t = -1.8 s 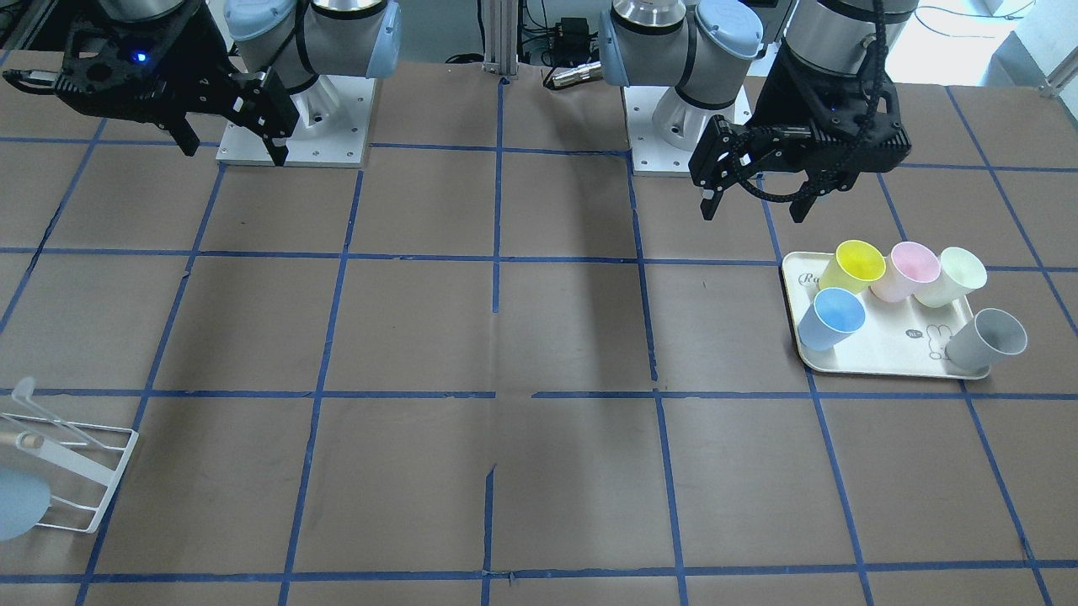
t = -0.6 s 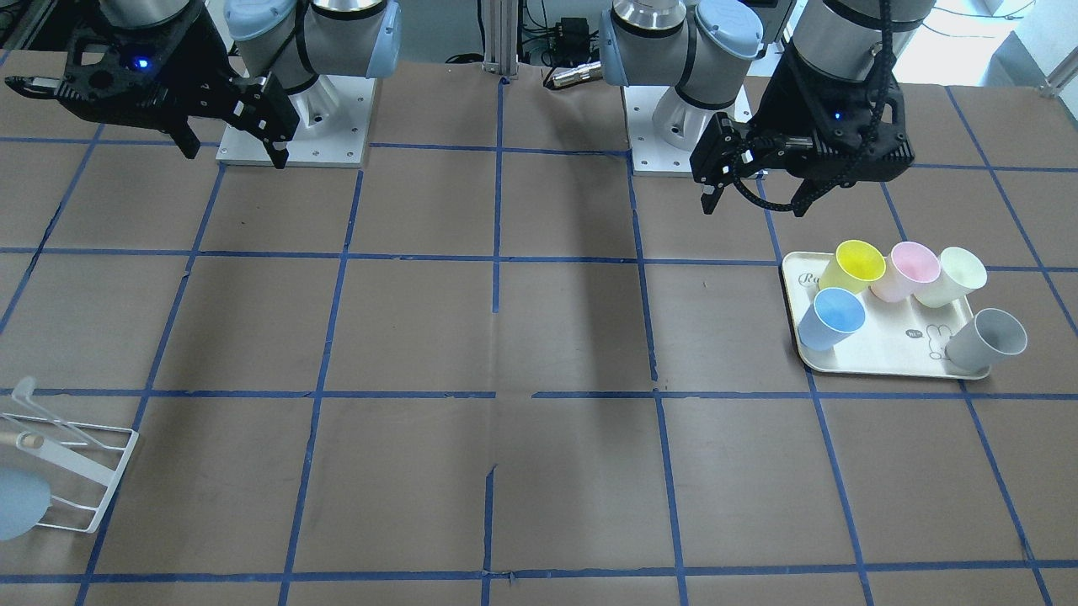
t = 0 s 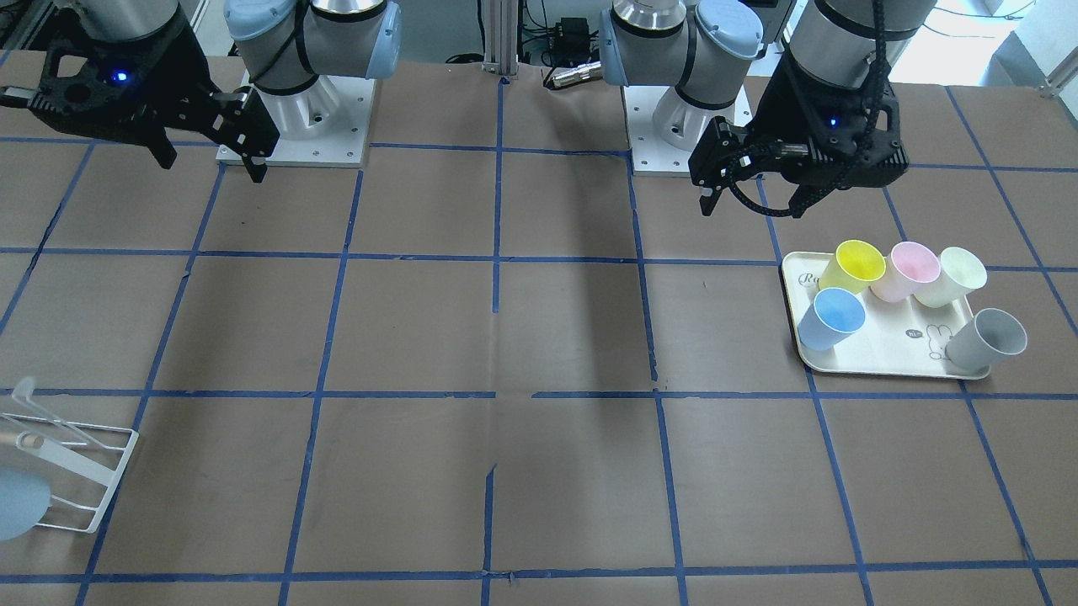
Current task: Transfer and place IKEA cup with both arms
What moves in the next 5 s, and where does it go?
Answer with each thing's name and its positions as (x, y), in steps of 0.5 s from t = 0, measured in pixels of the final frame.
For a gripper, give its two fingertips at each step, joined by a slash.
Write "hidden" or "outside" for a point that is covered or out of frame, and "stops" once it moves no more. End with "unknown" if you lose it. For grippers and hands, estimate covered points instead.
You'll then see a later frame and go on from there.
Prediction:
robot's right gripper: (243, 199)/(160, 185) (166, 271)/(78, 253) (60, 363)/outside (6, 437)/outside (2, 479)/outside (15, 492)/outside (16, 504)/outside (29, 495)/outside (38, 484)/outside (28, 487)/outside (14, 488)/outside

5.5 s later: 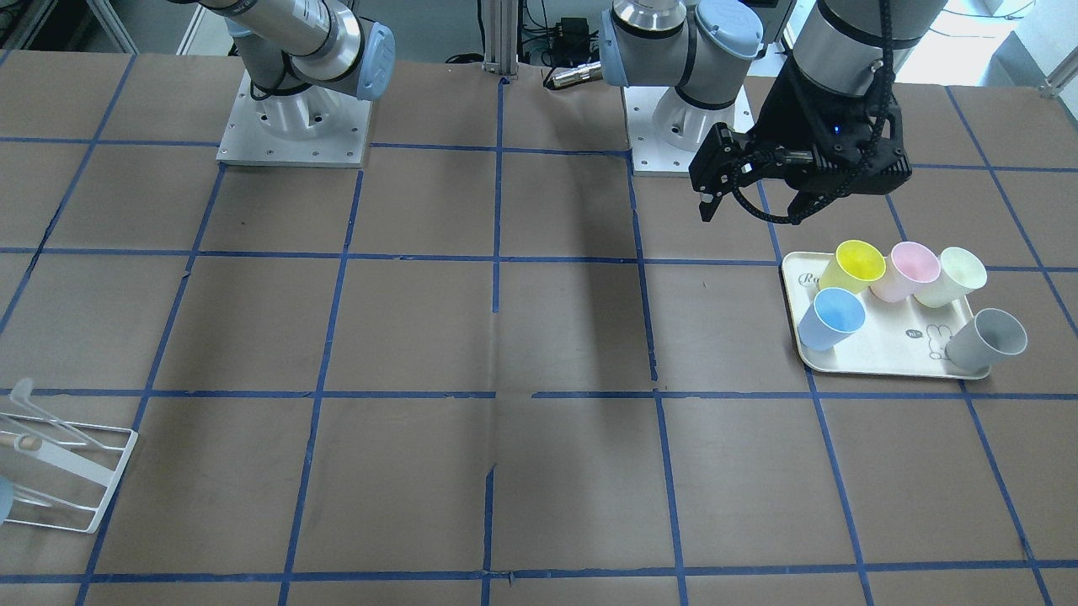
light blue cup: (0, 500) hidden hidden (163, 365) (242, 343) (373, 307) (505, 270) (574, 244) (600, 231) (611, 222) (618, 217)
robot's left gripper: (788, 219)/(708, 216) (789, 218)/(708, 215) (798, 211)/(719, 206) (806, 200)/(746, 178) (747, 199)/(720, 135) (671, 204)/(675, 115) (616, 176)/(623, 83) (630, 196)/(638, 94) (631, 203)/(640, 97) (631, 208)/(641, 106) (629, 203)/(637, 113)
robot's right gripper: outside outside outside (82, 364)/(27, 369) (284, 313)/(254, 314) (459, 260)/(434, 252) (517, 254)/(497, 239) (563, 240)/(541, 222) (586, 221)/(562, 203) (596, 215)/(570, 196) (596, 215)/(571, 195)

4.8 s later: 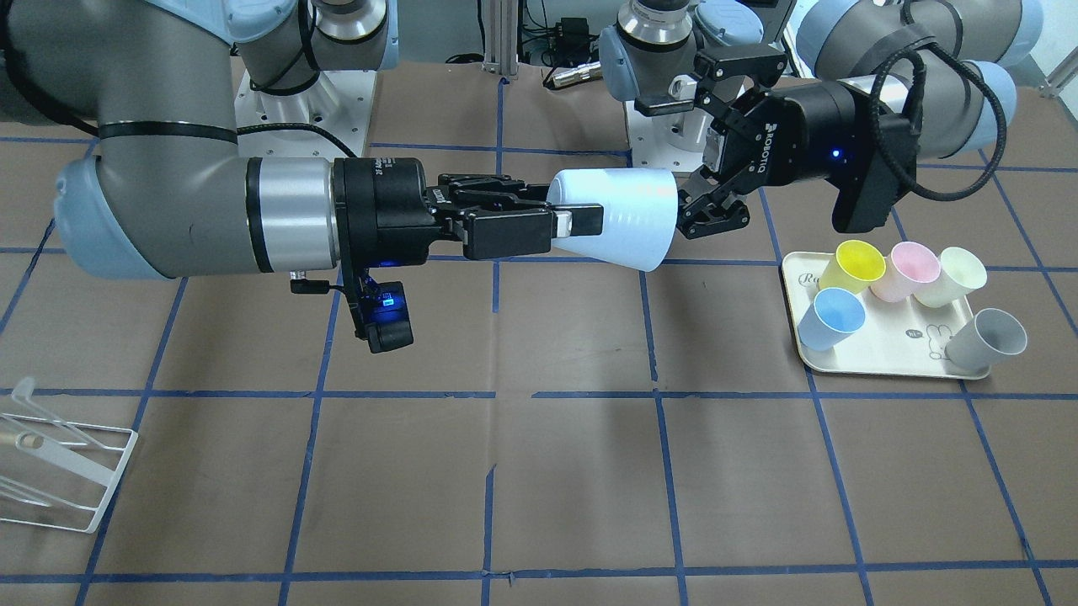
light blue cup: (618, 217) (618, 217) (618, 217) (617, 210) (617, 202) (614, 196) (618, 203) (625, 219) (717, 246) (859, 278) (952, 303)
robot's left gripper: (630, 207)/(638, 111) (627, 191)/(631, 122) (626, 190)/(630, 126) (624, 178)/(627, 131) (623, 155)/(623, 148) (622, 150)/(623, 144) (622, 151)/(623, 146) (635, 187)/(635, 183) (723, 278)/(721, 276) (866, 302)/(864, 302) (936, 288)/(934, 287)
robot's right gripper: (596, 215)/(571, 195) (596, 216)/(571, 196) (596, 215)/(571, 194) (596, 212)/(571, 191) (596, 212)/(571, 191) (594, 214)/(567, 192) (581, 218)/(547, 183) (495, 243)/(475, 202) (349, 257)/(318, 221) (241, 201)/(177, 166) (247, 226)/(170, 192)

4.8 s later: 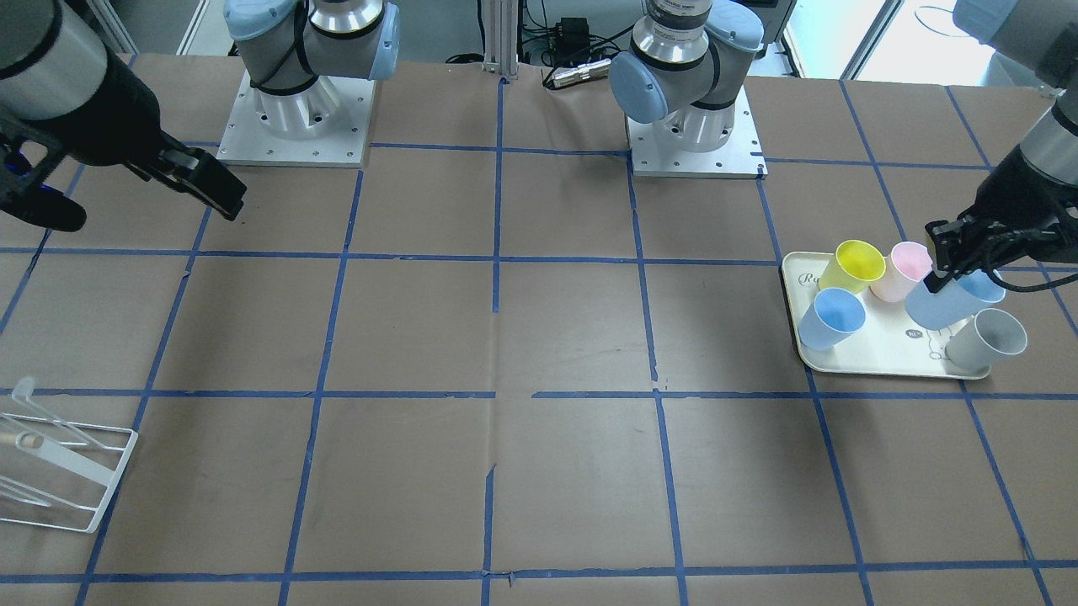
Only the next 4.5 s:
light blue cup: (952, 300) (952, 309) (936, 312) (918, 316) (901, 320) stops
robot's left gripper: (929, 288)/(926, 288) (932, 299)/(930, 299) (920, 303)/(918, 303) (904, 306)/(903, 306) (898, 311)/(889, 309) (943, 309)/(891, 300) (958, 293)/(895, 284) (876, 260)/(797, 251) (817, 229)/(732, 222) (810, 217)/(724, 209)
robot's right gripper: (235, 212)/(159, 176) (265, 225)/(191, 195) (292, 206)/(217, 190) (316, 196)/(243, 186) (304, 192)/(229, 180) (296, 186)/(219, 173) stops

